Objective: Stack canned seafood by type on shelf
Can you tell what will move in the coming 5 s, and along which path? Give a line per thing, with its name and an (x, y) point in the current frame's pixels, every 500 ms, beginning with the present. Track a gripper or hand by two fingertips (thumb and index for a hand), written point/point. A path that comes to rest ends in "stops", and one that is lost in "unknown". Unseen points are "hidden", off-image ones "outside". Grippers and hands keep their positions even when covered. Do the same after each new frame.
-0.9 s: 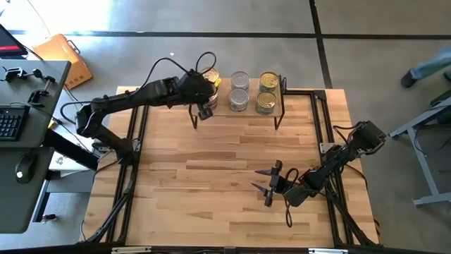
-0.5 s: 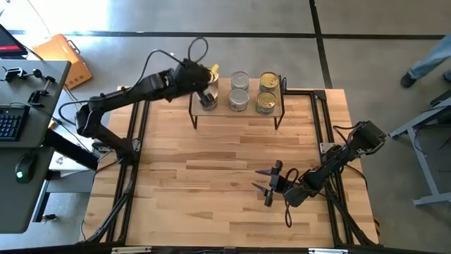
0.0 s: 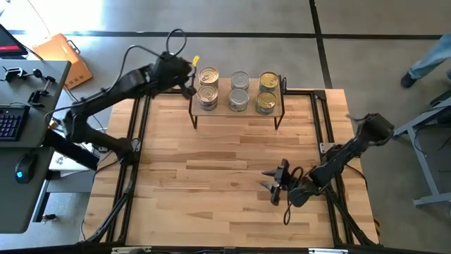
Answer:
robot's left gripper: (189, 71)/(189, 71) (183, 102)/(183, 102) (177, 112)/(177, 112) (179, 125)/(179, 125) (180, 137)/(180, 137) (178, 138)/(178, 138) stops
robot's right gripper: (258, 182)/(261, 174) (264, 167)/(264, 164) (272, 157)/(272, 155) (280, 161)/(279, 159) (283, 171)/(282, 168) (285, 167)/(284, 165) (283, 163)/(282, 160) (281, 157)/(281, 154) (283, 145)/(283, 142) stops

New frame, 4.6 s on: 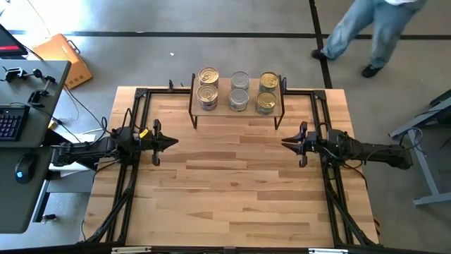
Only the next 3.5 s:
hand on the right: outside outside (316, 6)/(290, 21) (308, 11)/(284, 26) (295, 21)/(275, 34) (282, 31)/(265, 42) (304, 7)/(307, 12) outside

